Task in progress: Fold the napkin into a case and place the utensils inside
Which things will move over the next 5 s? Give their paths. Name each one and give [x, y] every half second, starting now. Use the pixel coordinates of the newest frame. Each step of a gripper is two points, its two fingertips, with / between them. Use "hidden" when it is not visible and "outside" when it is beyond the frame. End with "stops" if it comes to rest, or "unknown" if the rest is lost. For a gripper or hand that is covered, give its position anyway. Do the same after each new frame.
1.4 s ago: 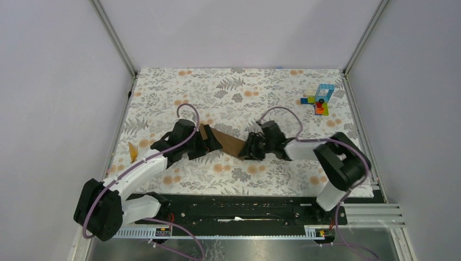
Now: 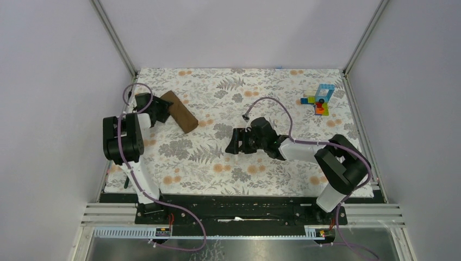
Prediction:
brown folded napkin: [179, 111] [179, 108] [179, 104] [177, 98] stops
gold knife with dark handle: hidden hidden hidden hidden [135, 164] [135, 164] [135, 164] [138, 162] [142, 159] [146, 154] [150, 150]
robot's left gripper: [170, 113]/[173, 103] [162, 109]/[169, 95] [189, 130]/[200, 116] [186, 115]/[196, 102] [161, 122]/[175, 108] [128, 173]/[135, 153] [128, 173]/[135, 154] [130, 173]/[136, 154] [146, 161]/[152, 145] [147, 159]/[159, 142] [152, 139]/[168, 132]
robot's right gripper: [226, 150]/[238, 149] [229, 151]/[241, 149] [230, 151]/[242, 149] [232, 150]/[244, 148] [235, 154]/[246, 149] [235, 160]/[244, 155] stops

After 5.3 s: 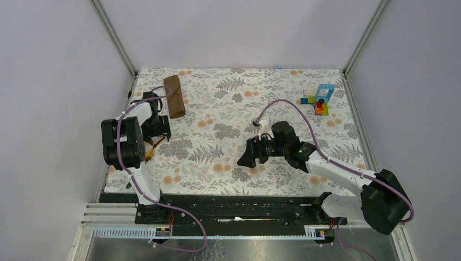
gold knife with dark handle: [153, 147] [153, 148] [154, 149] [155, 149] [155, 149] [156, 149] [156, 148] [153, 133] [153, 124] stops
gold fork with dark handle: [140, 171] [140, 171] [143, 171] [144, 172] [144, 172] [148, 174] [154, 176] stops
robot's left gripper: [153, 144]/[168, 141] [158, 141]/[166, 140] [162, 135]/[169, 134] [165, 129]/[179, 126] [155, 144]/[172, 143] [155, 144]/[162, 143] [155, 140]/[158, 140] [150, 122]/[157, 121] [149, 126]/[158, 124] [151, 126]/[158, 124] [155, 125]/[157, 124]

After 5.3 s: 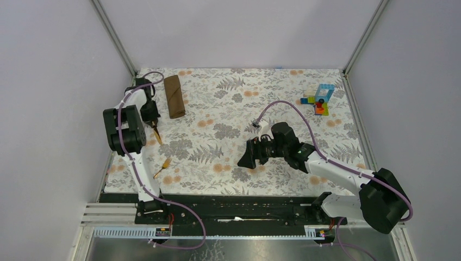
gold knife with dark handle: [153, 126] [158, 128] [163, 128] [164, 129] [165, 129] [163, 130] [161, 125] [167, 118] [172, 114] [172, 111] [172, 108]
robot's left gripper: [155, 127]/[155, 127] [155, 133]/[155, 133] [160, 126]/[160, 126] [161, 130]/[167, 125] [162, 130]/[166, 126] [163, 128]/[163, 128] [159, 124]/[159, 124] [168, 111]/[168, 111] [174, 112]/[174, 112] [175, 108]/[175, 108] [174, 108]/[174, 108]

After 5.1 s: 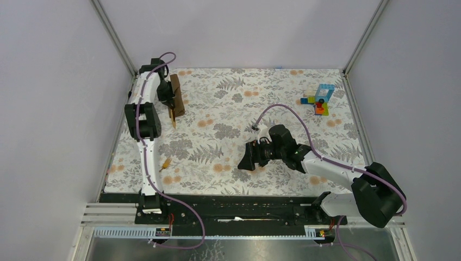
gold knife with dark handle: [172, 107] [172, 107] [172, 107] [172, 107] [172, 105] [172, 100] [172, 94] [172, 94] [171, 92] stops
robot's left gripper: [172, 107]/[174, 106] [164, 112]/[173, 109] [169, 125]/[177, 123] [172, 126]/[177, 125] [174, 125]/[176, 124] [174, 117]/[176, 116] [174, 111]/[177, 110] [174, 117]/[176, 115] [172, 109]/[174, 108] [172, 105]/[174, 104] [171, 106]/[175, 104]

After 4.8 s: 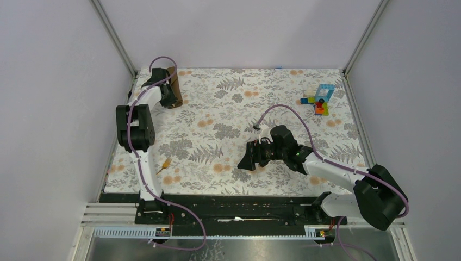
brown folded napkin: [173, 88] [173, 87] [172, 88] [172, 88] [174, 96] [176, 105] stops
gold knife with dark handle: [171, 90] [171, 90] [171, 90] [171, 90] [173, 99] [175, 109] stops
robot's left gripper: [172, 105]/[174, 104] [167, 107]/[174, 104] [176, 95]/[184, 92] [176, 99]/[183, 98] [178, 107]/[179, 107] [181, 123]/[188, 120] [178, 130]/[184, 127] [179, 132]/[182, 131] [175, 129]/[181, 127] [173, 116]/[178, 114] [174, 117]/[178, 115]

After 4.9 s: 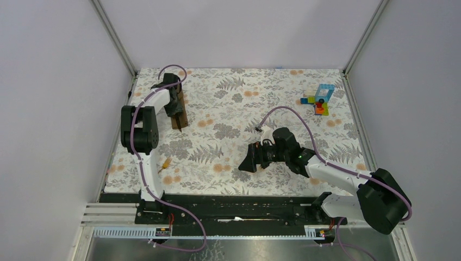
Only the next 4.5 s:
gold knife with dark handle: [176, 111] [175, 107] [174, 103] [174, 101] [174, 101] [174, 106] stops
robot's left gripper: [174, 117]/[178, 115] [174, 115]/[177, 114] [172, 110]/[175, 109] [173, 108]/[176, 107] [170, 106]/[176, 105] [173, 116]/[177, 115] [173, 118]/[178, 116] [173, 116]/[177, 115] [174, 120]/[179, 118] [175, 119]/[178, 118]

